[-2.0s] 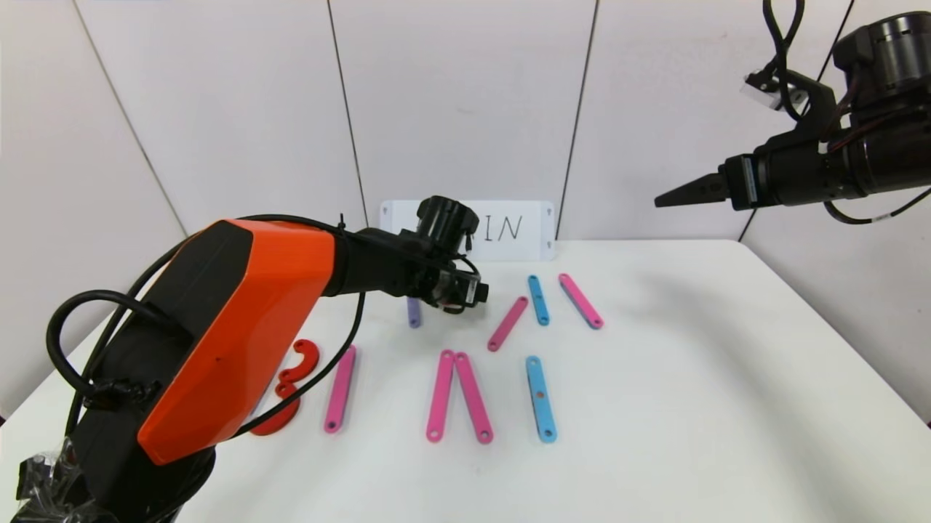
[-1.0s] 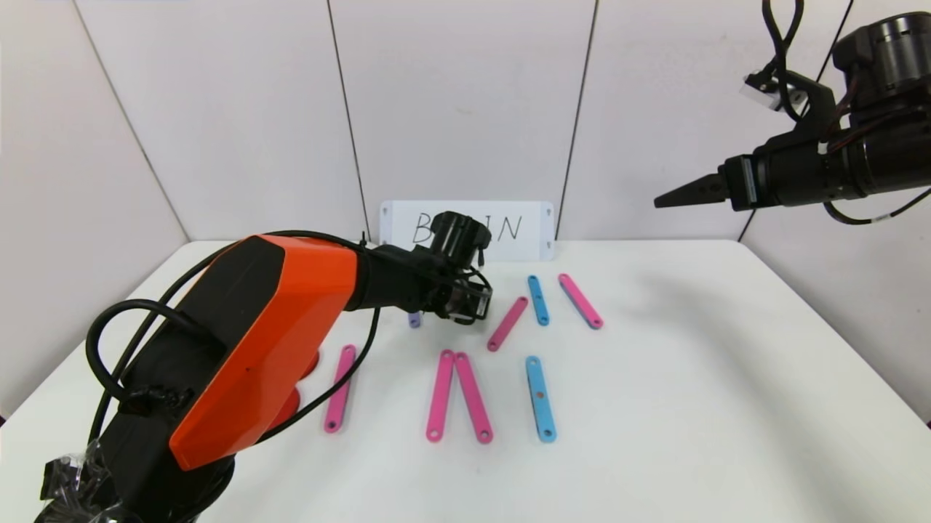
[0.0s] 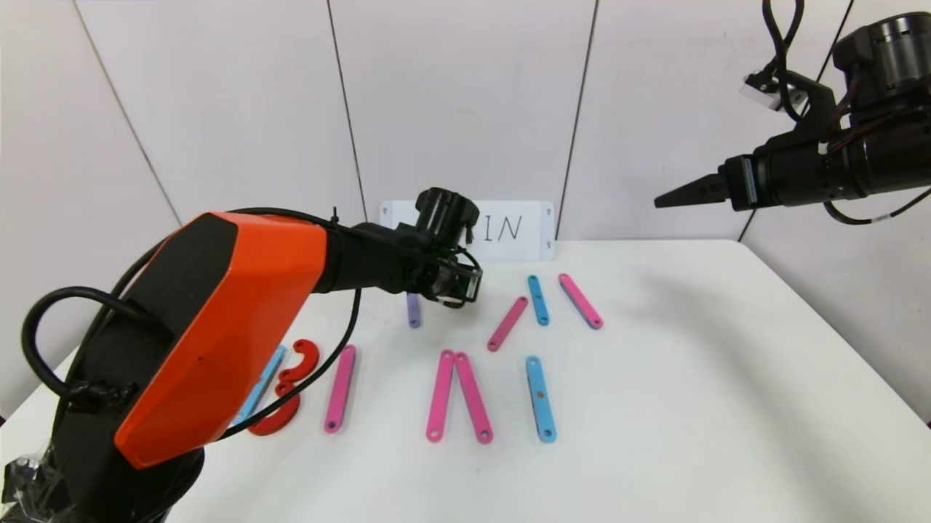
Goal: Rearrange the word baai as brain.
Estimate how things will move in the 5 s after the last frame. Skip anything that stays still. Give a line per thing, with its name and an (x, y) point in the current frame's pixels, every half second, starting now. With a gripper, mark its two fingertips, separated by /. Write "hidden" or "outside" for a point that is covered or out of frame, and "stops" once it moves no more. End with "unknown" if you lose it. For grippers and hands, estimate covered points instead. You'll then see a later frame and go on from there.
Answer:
red curved piece: hidden hidden (386, 324) (383, 334) (379, 346) (376, 358) stops
robot's left gripper: (453, 281)/(461, 283) (428, 284)/(437, 286) (391, 316)/(401, 318) (379, 343)/(389, 345) (380, 354)/(390, 356) (378, 357)/(387, 360) (377, 360)/(386, 363) (370, 355)/(395, 363) (362, 337)/(419, 354) (371, 308)/(430, 315) (374, 307)/(430, 308)

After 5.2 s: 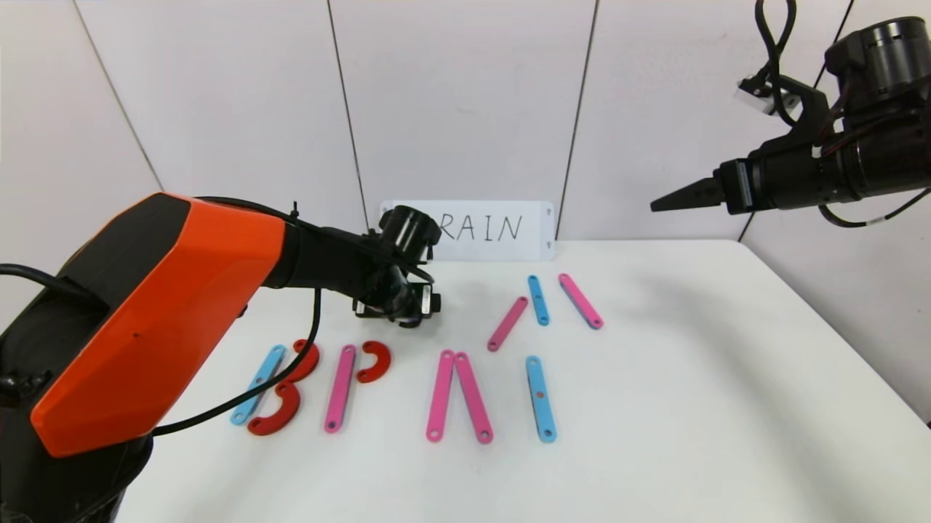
robot's left gripper: (375, 308)/(431, 308) (391, 309)/(418, 309) (400, 308)/(408, 308) (385, 306)/(394, 305) (370, 340)/(380, 337) (360, 372)/(370, 368) (363, 394)/(373, 390) (362, 409)/(372, 405) (363, 412)/(373, 408) (347, 420)/(389, 401) (334, 425)/(406, 393)

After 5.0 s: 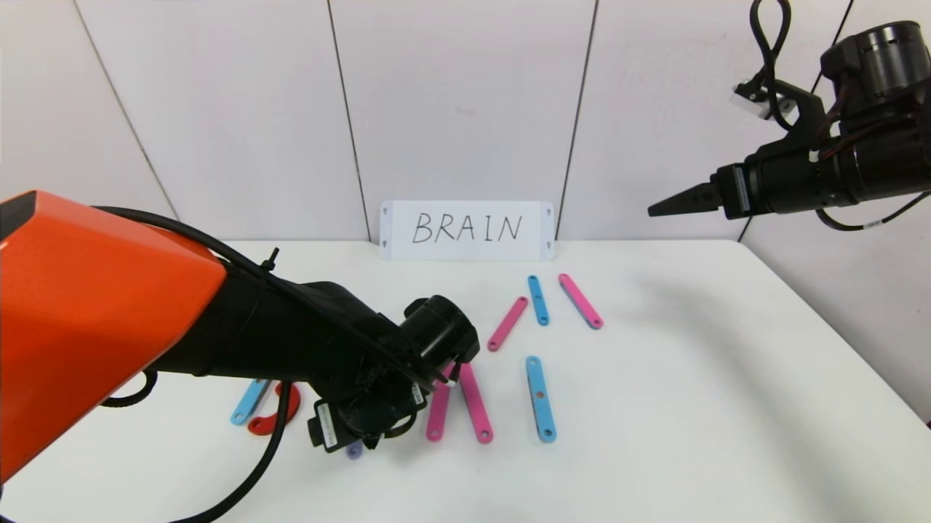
robot's left gripper: (334, 425)/(406, 393) (341, 426)/(413, 393) (348, 431)/(419, 398) (355, 419)/(423, 385) (345, 402)/(415, 370) (303, 357)/(377, 339) (279, 294)/(341, 298) (241, 247)/(302, 251) (238, 241)/(299, 245) (241, 242)/(301, 246) (246, 245)/(306, 251)
robot's right gripper: (656, 211)/(704, 206) (654, 212)/(703, 206) (654, 212)/(703, 206) (654, 212)/(703, 206) (653, 213)/(702, 207) (644, 218)/(692, 211) (606, 234)/(658, 226) (533, 264)/(596, 259) (488, 301)/(548, 294) (478, 308)/(535, 306) (475, 314)/(532, 312)

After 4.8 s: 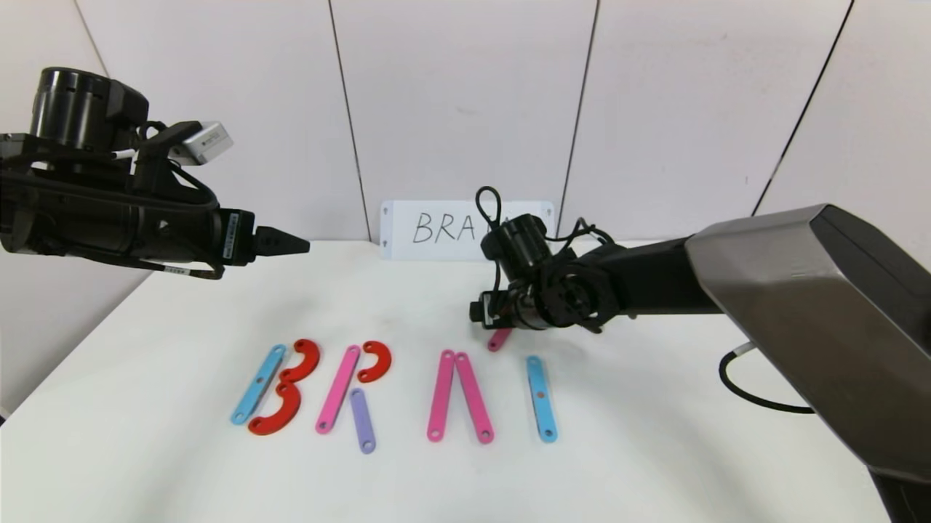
dark pink strip: (508, 323) (508, 323) (507, 322) (500, 321) (511, 300) (564, 322) (590, 357) (597, 389) stops
robot's left gripper: (243, 244)/(303, 249) (251, 248)/(311, 255) (256, 250)/(314, 256) (258, 251)/(317, 258) (257, 249)/(316, 255) (258, 248)/(317, 254) (258, 248)/(317, 255) (258, 249)/(317, 256) (262, 253)/(321, 260) stops
robot's right gripper: (477, 313)/(534, 310) (475, 319)/(531, 316) (482, 318)/(513, 316) (494, 317)/(502, 316) (507, 294)/(515, 294) (566, 314)/(575, 314) (593, 364)/(603, 365) (593, 382)/(603, 383) (588, 380)/(606, 380) (568, 372)/(631, 375) (537, 326)/(602, 321)

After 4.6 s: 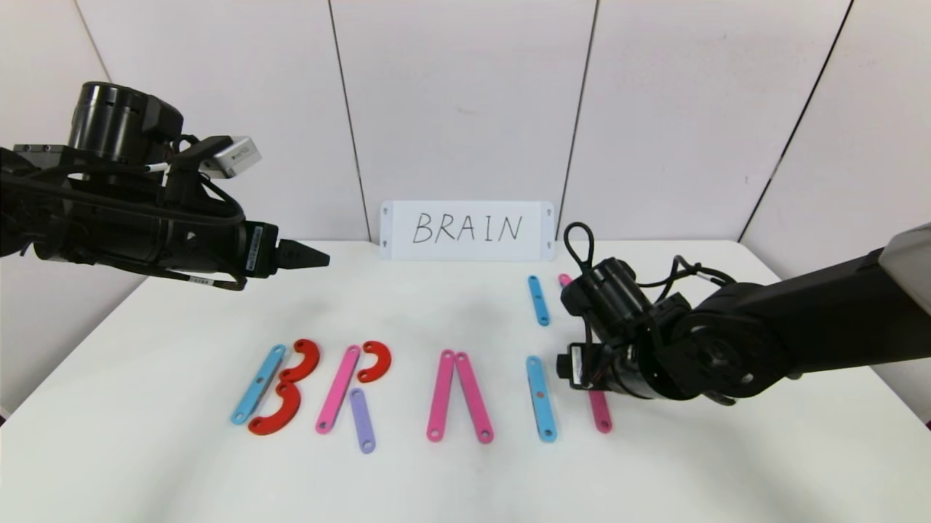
blue strip: (538, 299) (538, 299) (538, 299) (538, 299) (534, 300) (532, 299) (558, 310) (605, 334) (616, 352) (624, 370) (626, 379)
robot's right gripper: (565, 365)/(633, 368) (531, 316)/(594, 311) (511, 299)/(566, 294) (507, 305)/(560, 300) (518, 303)/(547, 301) (532, 303)/(539, 302) (547, 298)/(555, 297) (608, 337)/(617, 335) (643, 371)/(651, 369) (637, 380)/(645, 377) (627, 386)/(634, 383)

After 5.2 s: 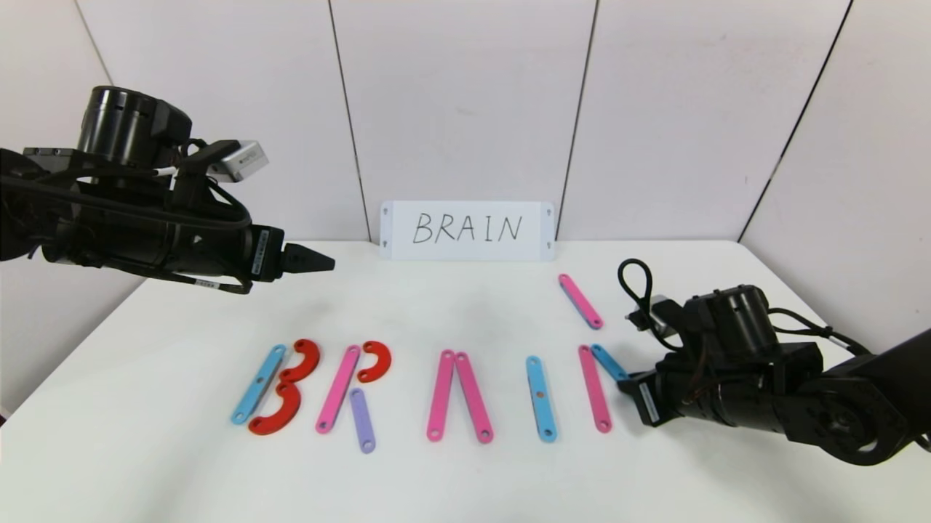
pink strip with blue underside: (580, 301) (580, 301) (580, 301) (580, 301) (580, 301) (580, 301) (580, 301) (580, 301) (590, 305) (609, 312) (627, 320)
robot's right gripper: (626, 387)/(633, 384) (629, 387)/(636, 384) (629, 385)/(637, 382) (630, 385)/(638, 382) (615, 380)/(651, 367) (602, 361)/(656, 344) (577, 317)/(628, 303) (567, 313)/(612, 301) (583, 310)/(595, 307) (589, 309)/(597, 307) (622, 321)/(630, 320)

